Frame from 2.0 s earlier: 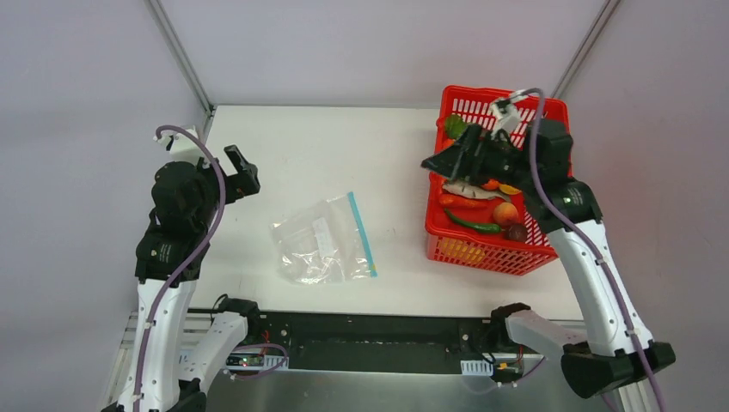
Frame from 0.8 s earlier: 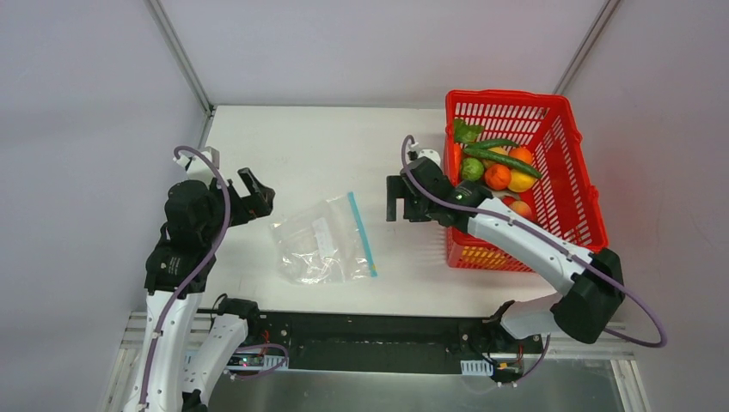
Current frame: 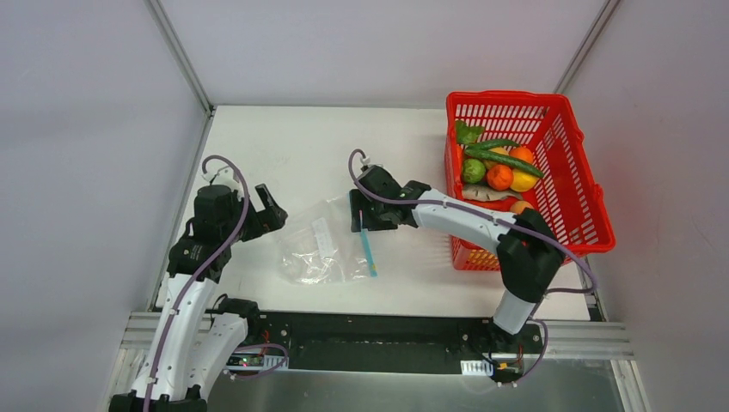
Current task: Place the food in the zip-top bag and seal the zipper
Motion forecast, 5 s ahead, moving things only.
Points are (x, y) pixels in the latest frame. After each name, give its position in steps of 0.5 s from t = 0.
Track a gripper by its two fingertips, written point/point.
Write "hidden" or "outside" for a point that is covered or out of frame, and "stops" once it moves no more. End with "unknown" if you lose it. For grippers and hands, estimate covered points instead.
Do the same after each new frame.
robot's left gripper: (256, 223)/(286, 212) (262, 248)/(288, 236) (269, 251)/(287, 242) (277, 248)/(289, 241) (278, 248)/(292, 240) (286, 217)/(304, 211) (320, 214)/(337, 212) (334, 212)/(351, 209) (335, 209)/(349, 208) (343, 207)/(350, 206) (346, 209)/(346, 209)
robot's right gripper: (353, 229)/(375, 227) (351, 233)/(367, 232) (354, 231)/(363, 231) (355, 234)/(356, 234) (349, 228)/(349, 228) stops

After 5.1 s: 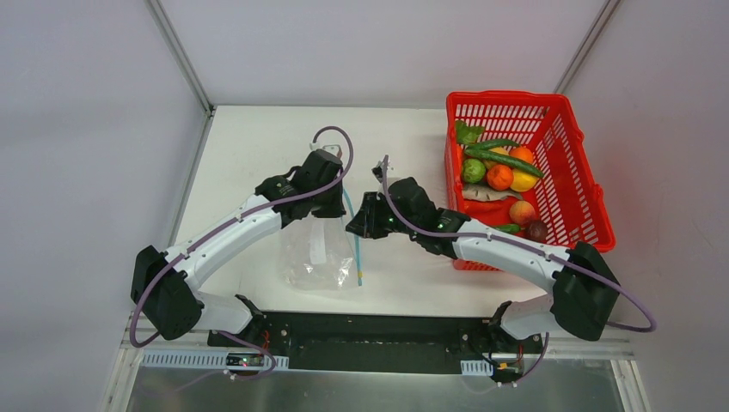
clear zip-top bag with blue zipper: (319, 240) (314, 241) (314, 241) (315, 241) (317, 233) (318, 231) (319, 229) (319, 226) (323, 221) (320, 224) (312, 222)
robot's left gripper: (345, 210)/(345, 210) (342, 211)/(342, 211) (343, 212)/(343, 212) (338, 213)/(346, 214) (325, 225)/(335, 226) (331, 223)/(344, 225) (333, 229)/(342, 230) (322, 215)/(322, 215) (310, 214)/(310, 214) (319, 217)/(319, 217) (322, 217)/(322, 217)
robot's right gripper: (346, 228)/(351, 227) (349, 222)/(360, 222) (345, 226)/(353, 226) (344, 223)/(344, 223) (344, 216)/(344, 216) (345, 212)/(345, 212) (345, 212)/(345, 212) (357, 214)/(357, 214) (355, 218)/(355, 218) (349, 226)/(357, 227) (357, 215)/(377, 214)

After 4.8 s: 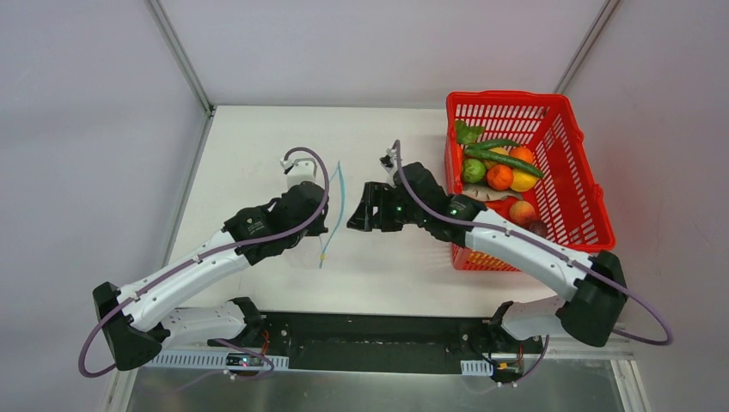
clear zip-top bag with blue zipper: (312, 222) (312, 222) (313, 223) (316, 225) (318, 226) (318, 228) (320, 230) (323, 230) (326, 230) (330, 229) (333, 229)
orange tangerine: (499, 176) hidden (499, 176) (499, 176) (497, 176) (498, 170) (497, 146) (436, 173) (372, 203) (361, 208) (361, 209)
robot's left gripper: (321, 216)/(321, 216) (323, 218)/(323, 218) (325, 219)/(325, 219) (330, 223)/(330, 223) (332, 224)/(332, 224) (332, 225)/(332, 225) (335, 227)/(335, 227) (337, 228)/(337, 228) (345, 229)/(345, 229) stops
robot's right gripper: (349, 224)/(366, 224) (404, 161)/(430, 162) (509, 131)/(532, 153) (497, 152)/(519, 171) (492, 170)/(509, 181) (496, 163)/(510, 174) (495, 143)/(507, 155) (418, 163)/(427, 168) (363, 208)/(375, 210) (362, 211)/(376, 213) (361, 214)/(377, 213)

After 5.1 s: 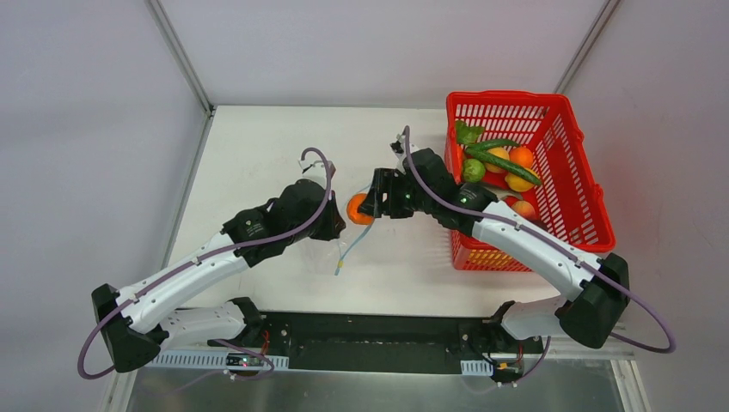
clear zip-top bag with blue zipper: (334, 229) (337, 227) (335, 226) (332, 222) (320, 215) (319, 217) (324, 223) stops
red plastic basket: (524, 182) (524, 182) (524, 182) (524, 182) (524, 182) (524, 182) (524, 182) (524, 182) (517, 184) (495, 189) (478, 192)
orange tangerine: (361, 209) (350, 225) (347, 224) (340, 225) (313, 219) (308, 217) (319, 219) stops
round green fruit: (473, 171) (473, 171) (473, 171) (473, 171) (473, 171) (473, 171) hidden hidden (467, 172) (452, 176) (442, 179)
long green cucumber: (503, 164) (503, 164) (503, 164) (503, 164) (503, 164) (503, 164) (503, 164) (503, 164) (503, 164) hidden (467, 188)
robot's left gripper: (345, 223)/(345, 223) (342, 219)/(342, 219) (338, 218)/(338, 218) (336, 217)/(336, 217) (289, 204)/(289, 204) (306, 223)/(306, 223) (318, 219)/(318, 219) stops
robot's right gripper: (359, 209)/(378, 209) (355, 208)/(376, 206) (371, 214)/(386, 216) (365, 218)/(365, 218) (346, 199)/(346, 199) (350, 214)/(351, 214) (352, 213)/(370, 212) (411, 162)/(444, 163) (437, 173)/(465, 183) (391, 193)/(416, 195) (453, 154)/(479, 163)

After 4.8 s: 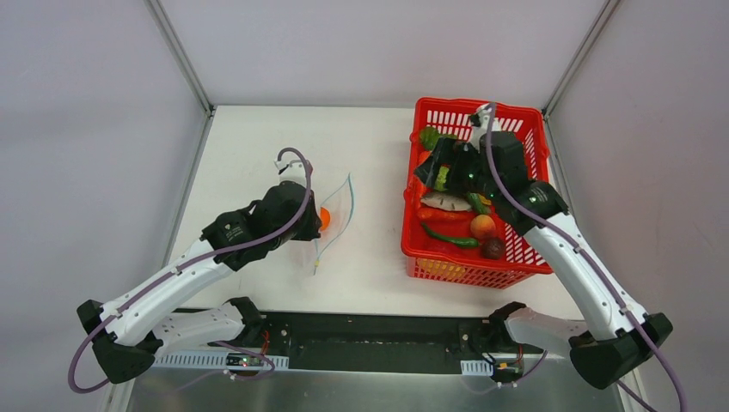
round green fruit: (442, 179) (442, 179) (442, 179) (440, 176) (440, 178) (442, 170) (459, 174) (444, 170) (394, 200) (364, 209) (346, 219)
robot's right gripper: (417, 170)/(446, 174) (446, 166)/(465, 174) (435, 170)/(455, 183) (436, 165)/(451, 180) (435, 169)/(449, 180) (439, 160)/(454, 171) (458, 166)/(473, 177) (444, 163)/(456, 174) (391, 196)/(400, 199) (357, 214)/(370, 211) (348, 208)/(365, 204)

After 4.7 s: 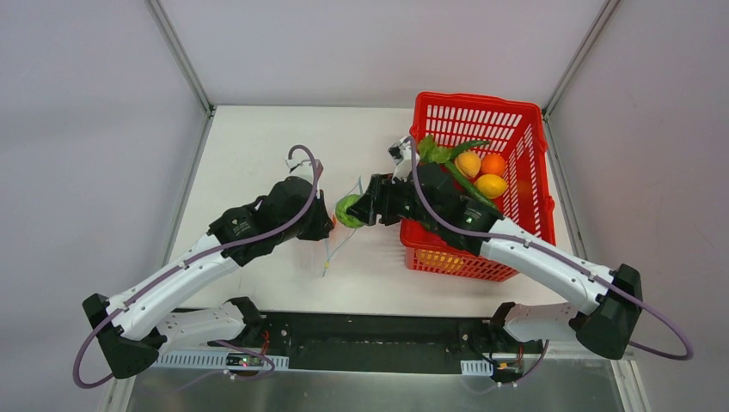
clear zip-top bag with blue zipper: (331, 229) (332, 232) (332, 234) (326, 229) (320, 225) (310, 221) (306, 224) (309, 228) stops
orange tangerine: (325, 223) (327, 228) (329, 231) (326, 226) (324, 221) (312, 219) (301, 225) (304, 228) (310, 228) stops
round green fruit: (352, 211) (340, 227) (329, 240) (322, 237) (314, 233) (299, 234) (290, 239) (293, 240) (300, 237) stops
robot's left gripper: (333, 224)/(333, 224) (331, 222)/(331, 222) (324, 218)/(324, 218) (321, 219)/(321, 219) (315, 219)/(315, 219) (292, 206)/(292, 206) (309, 220)/(309, 220) (293, 216)/(293, 216) (292, 217)/(292, 217) (299, 216)/(299, 216) (303, 217)/(303, 217)
robot's right gripper: (350, 210)/(366, 206) (347, 217)/(364, 211) (340, 226)/(361, 216) (360, 209)/(379, 205) (348, 210)/(350, 209) (337, 200)/(337, 200) (340, 215)/(340, 215) (341, 208)/(342, 208) (343, 199)/(361, 197) (416, 158)/(442, 162) (446, 174)/(474, 184)

